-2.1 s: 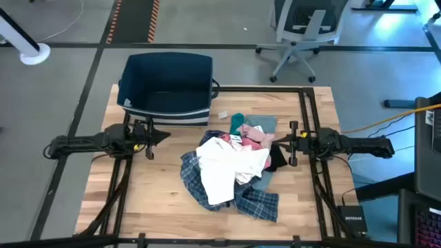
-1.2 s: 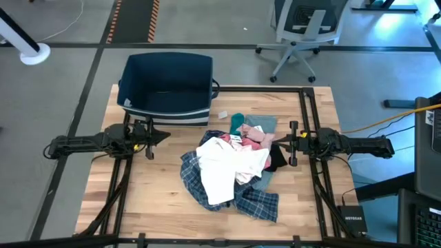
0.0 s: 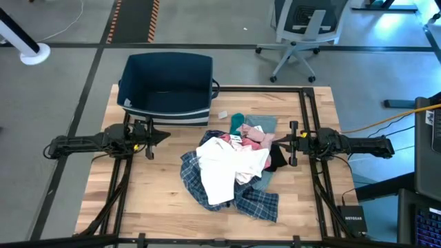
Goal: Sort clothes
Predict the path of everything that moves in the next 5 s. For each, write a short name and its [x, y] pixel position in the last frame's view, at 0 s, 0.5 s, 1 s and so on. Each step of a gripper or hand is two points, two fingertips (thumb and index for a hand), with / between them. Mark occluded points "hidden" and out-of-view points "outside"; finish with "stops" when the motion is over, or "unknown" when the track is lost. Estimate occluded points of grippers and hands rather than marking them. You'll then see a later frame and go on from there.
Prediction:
robot's left gripper: [171, 135]/[171, 135] [171, 135]/[171, 135] [171, 134]/[171, 135] [171, 134]/[171, 135] [171, 134]/[171, 134] [160, 121]/[160, 121] [197, 127]/[197, 127] [215, 140]/[215, 141] [221, 148]/[218, 161] [227, 149]/[224, 162] [226, 155]/[222, 165]

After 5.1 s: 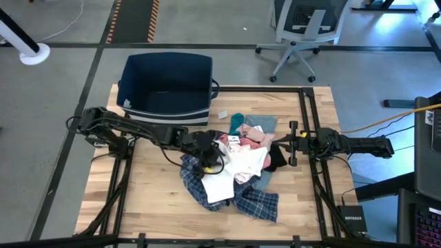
white garment: [218, 170] [214, 134] [204, 101] [175, 81] [177, 85] [182, 90] [185, 99] stops
robot's left gripper: [225, 154]/[222, 162] [225, 138]/[225, 139] [190, 75]/[191, 76] [162, 54]/[163, 55] [171, 64]/[172, 65] [170, 62]/[175, 68] [189, 91]/[191, 102] [202, 121]/[200, 132] [215, 136]/[212, 147] [238, 146]/[235, 156] [245, 152]/[243, 157]

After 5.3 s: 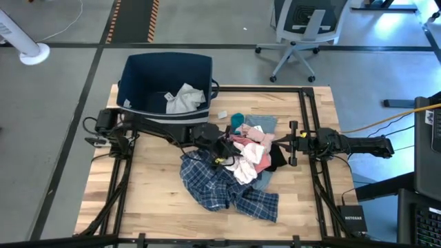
pale pink garment: [244, 161] [216, 109] [187, 67] [191, 88] [189, 99] stops
coral pink garment: [243, 154] [242, 155] [242, 155] [242, 155] [242, 155] [242, 155] [242, 155] [242, 155] [245, 156] [244, 154] [234, 145]
human hand: outside outside outside outside outside outside outside outside outside [24, 180]/[37, 192] [14, 124]/[29, 134]
robot's left gripper: [243, 153]/[243, 153] [220, 105]/[220, 105] [182, 56]/[183, 56] [181, 63]/[184, 68] [191, 81]/[194, 90] [211, 115]/[211, 126] [225, 132]/[225, 142] [229, 141]/[229, 150] [232, 150]/[231, 156] [234, 147]/[234, 148] [224, 128]/[224, 128]

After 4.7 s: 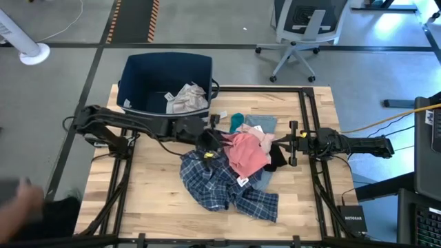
coral pink garment: [243, 153] [219, 130] [177, 90] [161, 80] [166, 89] [170, 97] [172, 101] stops
human hand: [24, 180]/[37, 192] [23, 98]/[35, 110] outside outside outside outside outside outside outside outside outside
robot's left gripper: [232, 142]/[232, 143] [214, 113]/[214, 114] [164, 62]/[164, 62] [152, 58]/[153, 59] [162, 74]/[163, 75] [158, 76]/[165, 83] [187, 91]/[189, 102] [216, 114]/[215, 125] [240, 145]/[238, 155] [248, 160]/[244, 171] [250, 158]/[248, 168]

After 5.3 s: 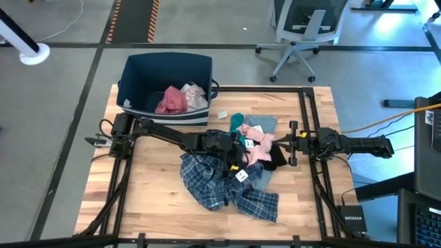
long light pink sock: [258, 147] [257, 145] [256, 143] [252, 139] [235, 127] [212, 107] [187, 86] [165, 65] [170, 81] [173, 94] [173, 98]
robot's left gripper: [250, 153]/[248, 162] [249, 154]/[248, 157] [250, 152]/[250, 153] [244, 143]/[244, 144] [225, 122]/[226, 123] [198, 88]/[199, 90] [169, 60]/[170, 61] [159, 55]/[160, 56] [165, 75]/[166, 77] [170, 83]/[175, 90] [167, 86]/[172, 95]

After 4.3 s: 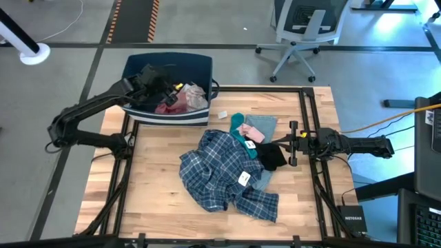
folded light pink sock: [252, 133] [252, 133] [252, 133] [252, 133] [252, 133] [252, 133] [252, 133] [252, 133] [250, 132] [240, 134] [229, 132]
blue plaid garment: [225, 177] [225, 177] [225, 177] [225, 177] [225, 177] [225, 177] [225, 177] [225, 177] [221, 179] [206, 182] [195, 182]
teal socks: [242, 136] [242, 136] [242, 136] [242, 136] [242, 136] [242, 136] [242, 136] [242, 136] [234, 136] [217, 139] [207, 138]
black socks: [269, 156] [269, 156] [269, 156] [269, 156] [269, 156] [269, 156] [269, 156] [269, 156] [266, 155] [253, 157] [243, 154]
grey-blue garment: [259, 152] [259, 152] [259, 152] [259, 152] [259, 152] [259, 152] [259, 152] [259, 152] [257, 152] [244, 153] [234, 151]
robot's left gripper: [168, 79]/[172, 85] [165, 84]/[171, 92] [173, 91]/[177, 100] [194, 96]/[196, 106] [211, 116]/[210, 127] [221, 129]/[218, 140] [229, 143]/[225, 153] [232, 153]/[227, 163] [213, 169]/[210, 179] [188, 174]/[188, 183] [176, 173]/[178, 183]

